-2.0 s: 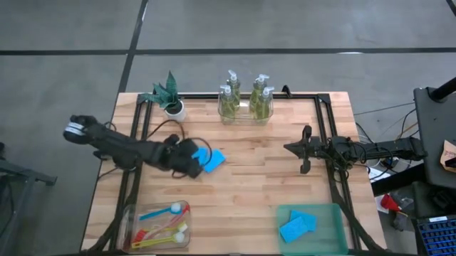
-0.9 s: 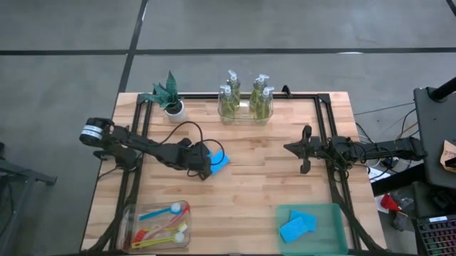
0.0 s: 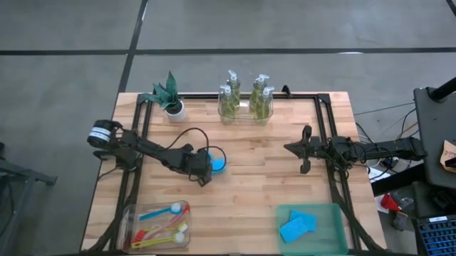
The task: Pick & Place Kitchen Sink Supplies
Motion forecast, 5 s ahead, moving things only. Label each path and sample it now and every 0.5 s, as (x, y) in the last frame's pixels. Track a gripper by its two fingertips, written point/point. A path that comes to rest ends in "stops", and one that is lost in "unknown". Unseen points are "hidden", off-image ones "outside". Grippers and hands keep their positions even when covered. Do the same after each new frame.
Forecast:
blue sponge: (209, 162) (215, 167) (212, 168) (211, 169) (211, 169) (229, 177) (249, 201) (271, 215) (287, 225) (293, 226) (296, 234)
blue sponge: (215, 166) (225, 178) (222, 180) (221, 183) (220, 186) stops
robot's left gripper: (205, 165)/(205, 165) (215, 173)/(215, 173) (214, 179)/(214, 179) (206, 177)/(206, 178) (206, 178)/(206, 178) (224, 179)/(224, 179) (242, 208)/(242, 208) (263, 218)/(263, 218) (282, 231)/(282, 231) (285, 226)/(285, 226) (283, 224)/(280, 234)

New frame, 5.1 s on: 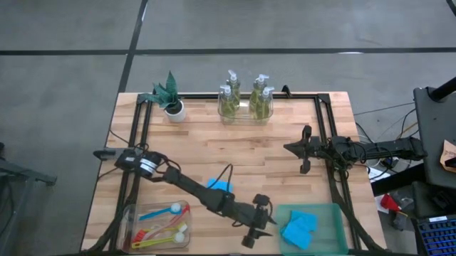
blue sponge: (219, 188) (219, 188) (219, 187) (218, 185) (227, 187) (229, 186) (233, 185) (234, 187) (231, 189) (233, 190) (239, 190)
robot's left gripper: (277, 225)/(274, 236) (240, 209)/(238, 218) (225, 188)/(224, 195) (222, 189)/(222, 190) (232, 195)/(232, 195) (233, 194)/(233, 194) (236, 190)/(236, 190) (237, 192)/(237, 192) (233, 191)/(233, 191) (233, 194)/(233, 194) (241, 194)/(241, 194)
robot's right gripper: (284, 146)/(284, 146) (284, 146)/(284, 146) (284, 146)/(284, 146) (284, 146)/(284, 146) (284, 146)/(284, 146) (284, 148)/(284, 148) (285, 169)/(285, 169) (264, 182)/(264, 182) (251, 194)/(249, 187) (246, 195)/(244, 187) (246, 195)/(244, 187)

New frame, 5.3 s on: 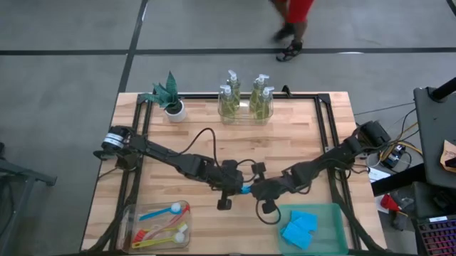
blue sponge: (242, 190) (262, 196) (289, 215) (294, 218) (296, 220) (297, 220) (297, 220) (295, 230) stops
robot's left gripper: (242, 192)/(242, 192) (240, 189)/(239, 197) (240, 188)/(239, 198) (240, 188)/(239, 198) (240, 188)/(238, 198) (240, 185)/(238, 194) (239, 185)/(238, 194) (239, 185)/(238, 194) (237, 189)/(237, 192) (225, 181)/(225, 181) (206, 169)/(206, 169)
robot's right gripper: (247, 190)/(247, 190) (270, 195)/(270, 195) (299, 215)/(299, 215) (306, 221)/(306, 220) (308, 228)/(308, 217) (310, 226)/(308, 216) (303, 213)/(303, 207) (308, 238)/(308, 238) (296, 204)/(296, 204) (285, 186)/(285, 186) (278, 173)/(278, 173)

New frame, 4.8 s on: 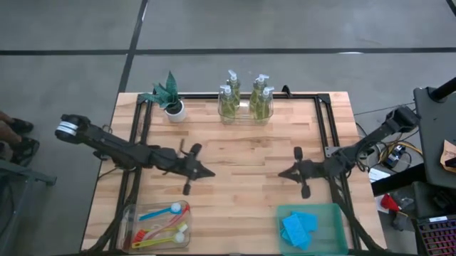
robot's left gripper: (215, 174)/(215, 174) (194, 165)/(194, 165) (184, 161)/(184, 161) (179, 159)/(179, 159) stops
robot's right gripper: (278, 175)/(278, 175) (282, 168)/(282, 168) (285, 160)/(285, 160) stops

